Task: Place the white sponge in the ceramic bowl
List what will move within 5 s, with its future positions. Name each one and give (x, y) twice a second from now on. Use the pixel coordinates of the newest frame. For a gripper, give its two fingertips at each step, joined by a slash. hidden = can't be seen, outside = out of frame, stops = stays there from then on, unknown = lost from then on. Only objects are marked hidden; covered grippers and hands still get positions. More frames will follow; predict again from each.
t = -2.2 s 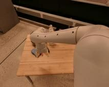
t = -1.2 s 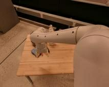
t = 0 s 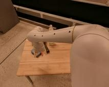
robot's right gripper: (36, 57)/(46, 54) (36, 62)/(44, 55) (36, 62)/(43, 54) (37, 54)/(42, 46) (32, 51)/(38, 45) (33, 53)/(38, 46) (33, 56)/(37, 48) (34, 55)/(39, 48) (34, 56)/(39, 49) (34, 57)/(39, 50) (35, 57)/(38, 52)

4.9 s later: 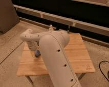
grey-white sponge: (36, 53) (36, 50) (35, 48) (35, 45) (37, 41) (38, 37) hidden (37, 30) (35, 29) (37, 34) (37, 37)
robot's right gripper: (34, 57)/(39, 51) (36, 55)/(37, 54) (36, 50)/(36, 50) (37, 44)/(38, 44) (40, 40)/(41, 39) (41, 39)/(41, 39) (42, 33)/(43, 32) (37, 30)/(38, 29) (37, 30)/(37, 30) (39, 36)/(39, 35) (39, 39)/(39, 38)

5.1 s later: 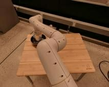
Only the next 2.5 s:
robot's right gripper: (39, 39)/(40, 38) (39, 41)/(39, 40) (37, 43)/(40, 39) (37, 43)/(41, 37) (37, 42)/(41, 36) (36, 34)/(41, 27)

